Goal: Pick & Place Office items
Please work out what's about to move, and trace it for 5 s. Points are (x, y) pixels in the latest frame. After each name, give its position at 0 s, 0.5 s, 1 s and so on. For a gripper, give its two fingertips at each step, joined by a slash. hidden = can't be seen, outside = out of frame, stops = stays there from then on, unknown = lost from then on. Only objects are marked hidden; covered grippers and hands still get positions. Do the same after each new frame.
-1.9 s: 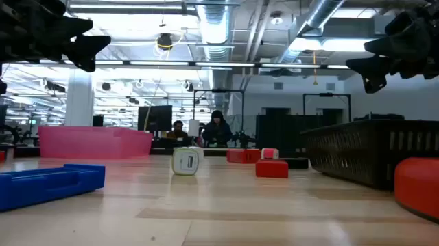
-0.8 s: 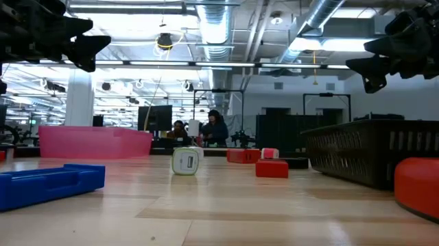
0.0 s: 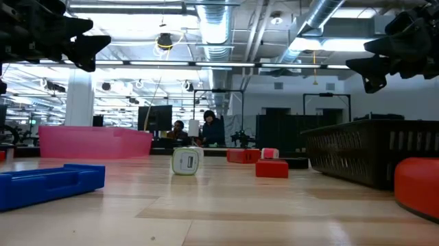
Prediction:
robot's left gripper: (111, 40)/(95, 26) outside (105, 0)/outside (115, 14)/outside outside outside outside outside outside outside outside
robot's right gripper: (363, 50)/(347, 64) (363, 50)/(347, 64) (363, 34)/(347, 53) (352, 10)/(342, 33) outside outside outside (364, 53)/(378, 57) (356, 112)/(375, 110) (339, 136)/(359, 135) (338, 145)/(358, 144)

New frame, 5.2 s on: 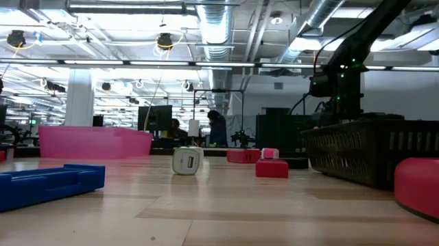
robot's right gripper: (338, 146)/(358, 145) (338, 145)/(358, 145) (342, 148)/(361, 147) (343, 154)/(361, 152) (342, 154)/(361, 152) (343, 153)/(357, 152) (345, 153)/(356, 152) (338, 154)/(350, 153) (334, 154)/(352, 154) (328, 155)/(344, 156) (334, 157)/(345, 158)

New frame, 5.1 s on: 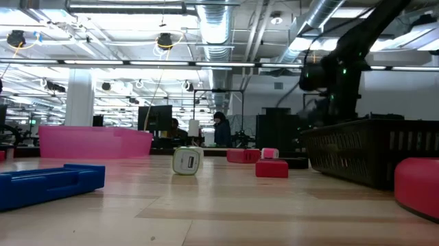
robot's left gripper: outside outside outside outside outside outside outside outside outside (146, 45)/(153, 38) (130, 97)/(141, 94)
robot's right gripper: (327, 149)/(339, 151) (302, 60)/(308, 70) outside outside outside outside outside outside outside/(251, 2) outside/(290, 12) outside/(308, 3)

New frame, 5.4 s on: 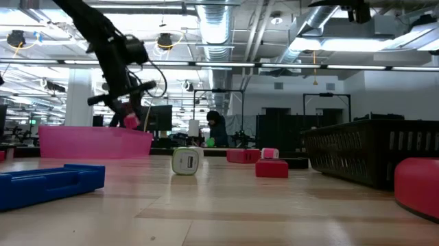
small red charger: (130, 120) (129, 126) (129, 131) hidden hidden hidden hidden hidden hidden hidden hidden
robot's left gripper: (130, 123)/(140, 120) (129, 132)/(138, 131) (130, 127)/(142, 127) (143, 100)/(154, 94) (152, 64)/(156, 49) (74, 78)/(78, 54) outside outside outside outside outside
robot's right gripper: outside/(309, 3) outside/(309, 1) outside/(309, 1) outside/(309, 2) outside outside outside outside outside outside outside

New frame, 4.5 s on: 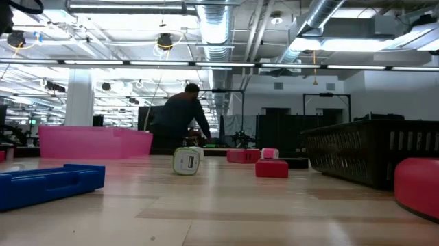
red wall charger: hidden hidden hidden hidden (89, 35) (154, 67) (124, 103) (107, 123) hidden hidden hidden
robot's left gripper: outside outside outside outside (157, 37)/(163, 8) (152, 73)/(163, 65) (112, 109)/(126, 107) (99, 130)/(114, 132) (99, 131)/(114, 134) (100, 131)/(116, 134) (130, 116)/(143, 111)

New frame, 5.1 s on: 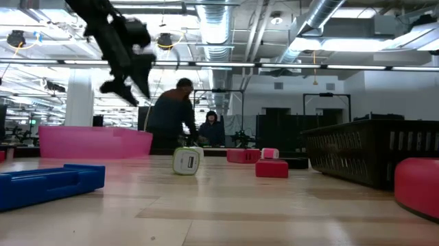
white USB charger with green trim: (185, 161) (185, 161) (185, 161) (185, 161) (187, 161) (196, 161) (235, 160) stops
robot's left gripper: (139, 105)/(150, 96) (115, 64)/(116, 36) (125, 87)/(122, 56) (188, 93)/(212, 57) (198, 135)/(222, 110) (167, 153)/(193, 134) (193, 126)/(218, 102) (188, 80)/(204, 64) (122, 46)/(134, 34) (110, 49)/(122, 40) (98, 42)/(108, 32)
robot's right gripper: outside outside outside outside outside outside outside outside (281, 26)/(300, 57) (208, 77)/(238, 93) (216, 137)/(254, 143)

